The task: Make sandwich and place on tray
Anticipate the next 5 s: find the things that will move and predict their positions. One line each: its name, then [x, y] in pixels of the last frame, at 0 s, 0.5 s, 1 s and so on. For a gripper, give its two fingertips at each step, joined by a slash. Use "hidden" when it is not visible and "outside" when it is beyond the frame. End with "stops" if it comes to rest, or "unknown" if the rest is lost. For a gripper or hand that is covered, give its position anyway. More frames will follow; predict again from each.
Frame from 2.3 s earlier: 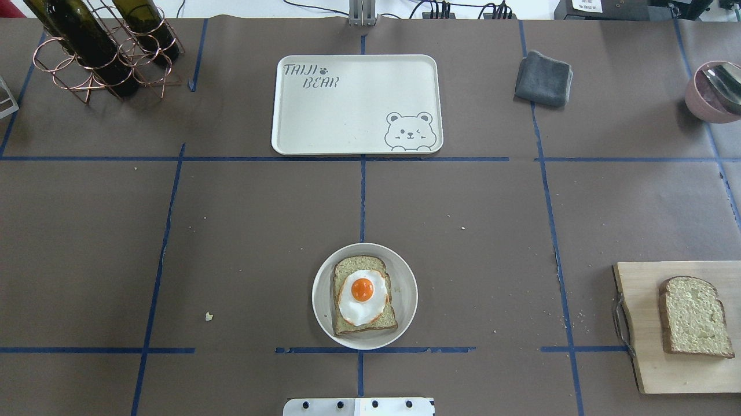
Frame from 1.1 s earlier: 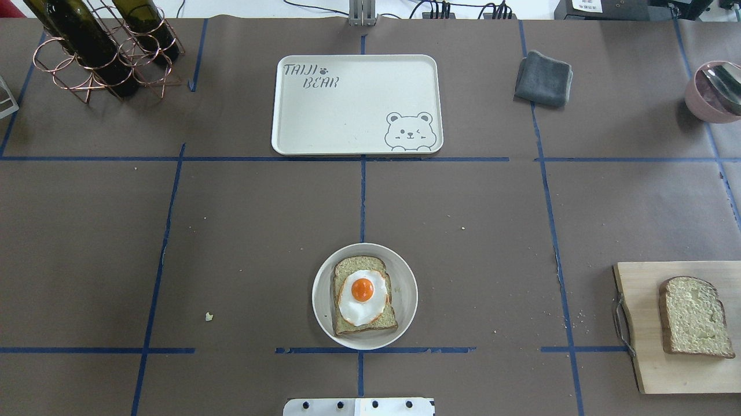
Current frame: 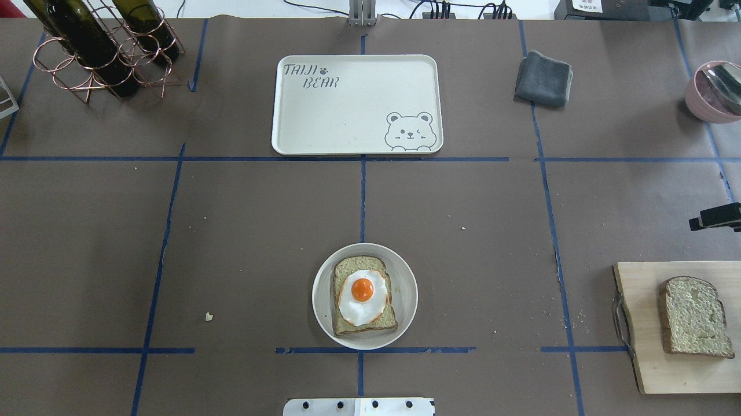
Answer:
plain bread slice: [697, 317] [697, 317] [697, 317] [697, 317] [697, 317] [698, 317] [691, 317] [683, 318] [667, 299] [624, 253] [530, 210]
robot's left gripper: outside outside outside/[13, 150] outside/[15, 149] outside/[15, 148] outside/[14, 149] outside/[13, 150] outside/[13, 150] outside/[15, 148] [6, 155]/[48, 156] [89, 184]/[127, 179]
robot's right gripper: [694, 230]/[734, 232] [707, 262]/outside [680, 283]/[721, 286] [705, 308]/outside [706, 316]/[739, 318] [702, 318]/[730, 319] [709, 318]/[718, 319] [705, 317]/[708, 317] [697, 297]/[699, 297] [655, 249]/[657, 250] [568, 194]/[569, 195]

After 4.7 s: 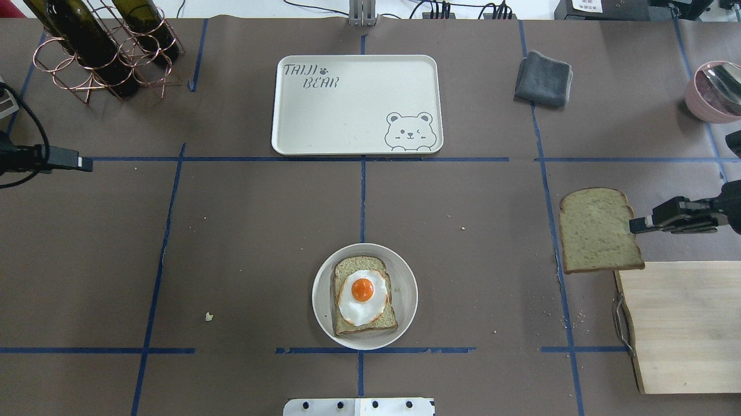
plain bread slice: [600, 231] [489, 197] [389, 232] [360, 277] [361, 287] [369, 287] [372, 288] stops
robot's left gripper: [37, 167]/[77, 166] [114, 189]/[151, 183] [136, 193]/[172, 184] [141, 193]/[177, 183] [154, 195]/[190, 186] [208, 213]/[244, 203] [269, 249]/[309, 239] [295, 281]/[325, 274] [304, 295]/[324, 291] [305, 300]/[320, 297] [309, 307]/[317, 306]
robot's right gripper: [630, 228]/[631, 228] [522, 186]/[523, 187] [415, 229]/[417, 229] [383, 277]/[385, 278] [384, 284]/[392, 285] [377, 248]/[417, 260] [419, 211]/[465, 222] [442, 204]/[489, 211] stops

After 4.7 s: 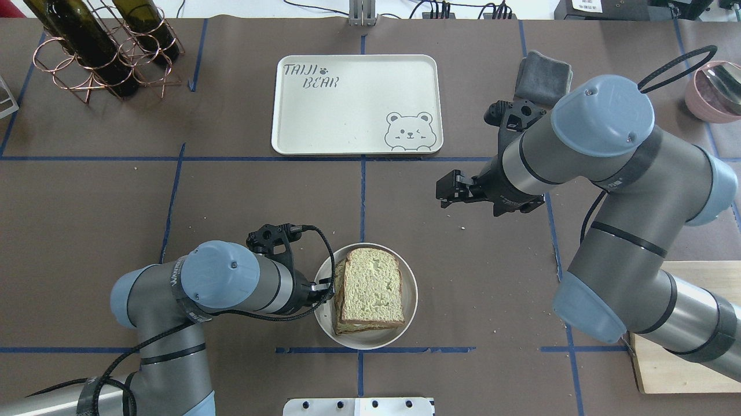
plain bread slice: [372, 288] [379, 286] [387, 284] [392, 245] [385, 185] [374, 145] [357, 90] [360, 83] stops
round white plate: [365, 296] [371, 294] [376, 292] [383, 256] [379, 199] [368, 159] [353, 104] [356, 96] stops
bread slice with fried egg: [364, 296] [369, 295] [374, 293] [379, 259] [377, 202] [367, 163] [353, 107] [356, 99] stops
robot's left gripper: [306, 303]/[320, 300] [311, 309]/[317, 307] [322, 303]/[325, 303] [329, 277]/[332, 276] [332, 228]/[334, 227] [325, 178]/[327, 176] [320, 137]/[322, 135] [325, 127]/[326, 126] [322, 129]/[328, 121] [277, 146]/[306, 118] [184, 132]/[225, 114]
robot's right gripper: [444, 203]/[492, 211] [448, 204]/[496, 211] [468, 198]/[516, 205] [528, 202]/[578, 199] [604, 193]/[653, 183] [647, 184]/[695, 175] [687, 178]/[733, 170] [693, 175]/[739, 168] [693, 174]/[739, 166] [697, 169]/outside [734, 159]/outside

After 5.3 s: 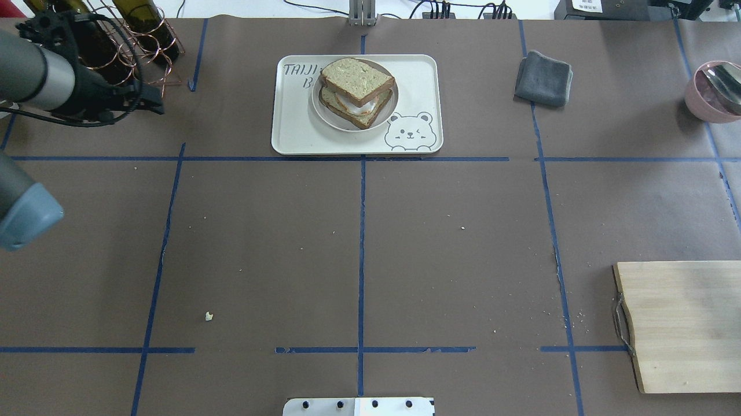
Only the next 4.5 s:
robot's left gripper: [106, 118]/[153, 109] outside outside outside outside outside outside outside stops

